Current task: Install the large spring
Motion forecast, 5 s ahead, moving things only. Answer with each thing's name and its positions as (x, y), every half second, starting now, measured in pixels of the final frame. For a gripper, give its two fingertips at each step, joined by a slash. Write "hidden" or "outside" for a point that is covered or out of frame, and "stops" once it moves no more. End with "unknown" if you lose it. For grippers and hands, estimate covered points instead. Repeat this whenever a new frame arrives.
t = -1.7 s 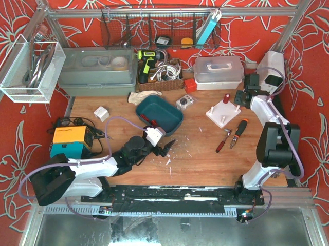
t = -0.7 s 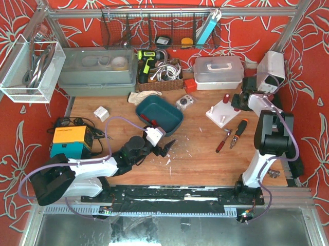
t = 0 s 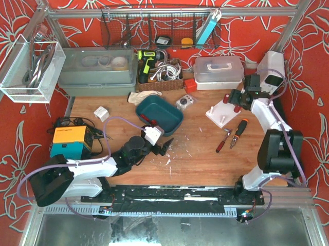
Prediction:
left gripper: (155, 125)/(174, 138) (151, 117)/(162, 125) (148, 112)/(153, 117) (147, 112)/(150, 118) (146, 115)/(150, 120) (144, 117)/(151, 119) (143, 117)/(154, 117) (146, 112)/(154, 115) (145, 111)/(151, 115) (143, 115)/(149, 118) (143, 116)/(149, 120)
right gripper: (230, 103)/(233, 95) (209, 120)/(209, 110) (196, 130)/(194, 120) (193, 132)/(190, 122) (190, 134)/(187, 124) (189, 135)/(186, 125) (197, 134)/(193, 123) (202, 136)/(198, 125) (204, 138)/(200, 127) stops

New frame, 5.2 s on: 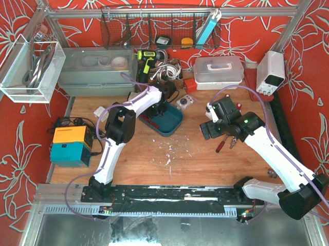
left gripper: (143, 116)/(149, 120) (142, 115)/(148, 118) (141, 115)/(147, 119) (143, 115)/(149, 120) (145, 111)/(152, 115) (144, 110)/(152, 112) (141, 110)/(148, 113) (142, 111)/(148, 114) (142, 112)/(148, 115) (143, 114)/(148, 117) (144, 116)/(148, 119)

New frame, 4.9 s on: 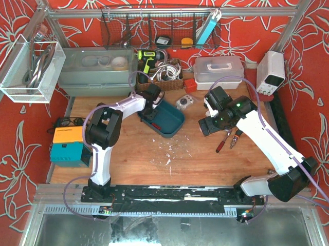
red spring: hidden hidden hidden (177, 104) (190, 110) (193, 111) (193, 111) hidden hidden hidden hidden
left gripper: (144, 116)/(148, 119) (144, 115)/(148, 118) (152, 109)/(155, 112) (173, 104)/(175, 108) (191, 108)/(194, 113) (194, 110)/(197, 114) (194, 107)/(199, 115) (185, 107)/(190, 115) (172, 109)/(173, 116) (167, 108)/(166, 115) (167, 108)/(166, 115)
right gripper: (205, 136)/(200, 125) (206, 134)/(202, 122) (206, 123)/(204, 112) (204, 110)/(200, 104) (198, 109)/(194, 103) (195, 110)/(191, 106) (194, 110)/(191, 106) (207, 116)/(207, 110) (215, 118)/(215, 112) (217, 117)/(218, 112) (217, 118)/(219, 113)

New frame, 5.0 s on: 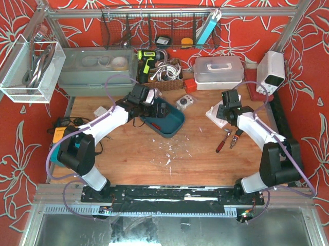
left gripper: (167, 108)/(166, 115) (167, 108)/(166, 115) (158, 104)/(157, 114) (138, 116)/(153, 105) (147, 116)/(156, 117) (150, 120)/(157, 120) (153, 123)/(159, 120) (154, 121)/(160, 122) (152, 123)/(158, 124) (151, 125)/(157, 127) (153, 124)/(158, 127)
right gripper: (217, 118)/(219, 113) (216, 121)/(218, 116) (213, 119)/(216, 110) (224, 135)/(222, 124) (224, 144)/(221, 133) (221, 145)/(217, 134) stops

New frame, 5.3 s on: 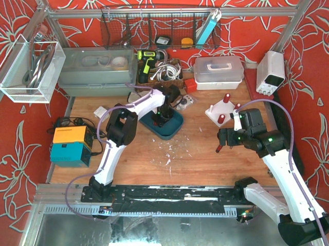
red spring: (156, 124) hidden hidden hidden hidden (168, 115) (176, 119) (183, 123) (186, 123) (186, 122) (189, 116)
left gripper: (155, 123)/(160, 126) (154, 125)/(158, 129) (152, 123)/(156, 127) (150, 119)/(155, 122) (153, 114)/(158, 117) (165, 116)/(170, 120) (173, 121)/(178, 125) (180, 125)/(185, 130) (182, 124)/(188, 129) (182, 124)/(188, 128) (180, 118)/(191, 129)
right gripper: (221, 145)/(218, 134) (221, 145)/(218, 134) (221, 144)/(218, 134) (220, 141)/(217, 131) (216, 131)/(212, 122) (206, 114)/(200, 109) (197, 116)/(190, 111) (189, 120)/(184, 112) (189, 119)/(184, 112) (188, 120)/(185, 115) (190, 114)/(186, 111)

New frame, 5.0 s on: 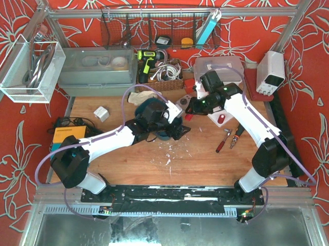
red spring: (189, 116) hidden hidden hidden (211, 107) stops
left gripper: (180, 118)/(191, 129) (172, 123)/(178, 130) (168, 125)/(172, 134) (167, 125)/(171, 134) (167, 123)/(170, 132) (168, 117)/(170, 128) (145, 115)/(156, 122) (114, 115)/(140, 117) (103, 118)/(128, 116) (100, 120)/(125, 117) (100, 122)/(125, 118)
right gripper: (190, 114)/(186, 111) (202, 105)/(201, 99) (205, 104)/(206, 98) (205, 106)/(206, 100) (206, 107)/(207, 100) (209, 106)/(210, 95) (217, 116)/(231, 109) (227, 129)/(256, 128) (226, 121)/(254, 121) (225, 117)/(252, 118) (226, 115)/(251, 116)

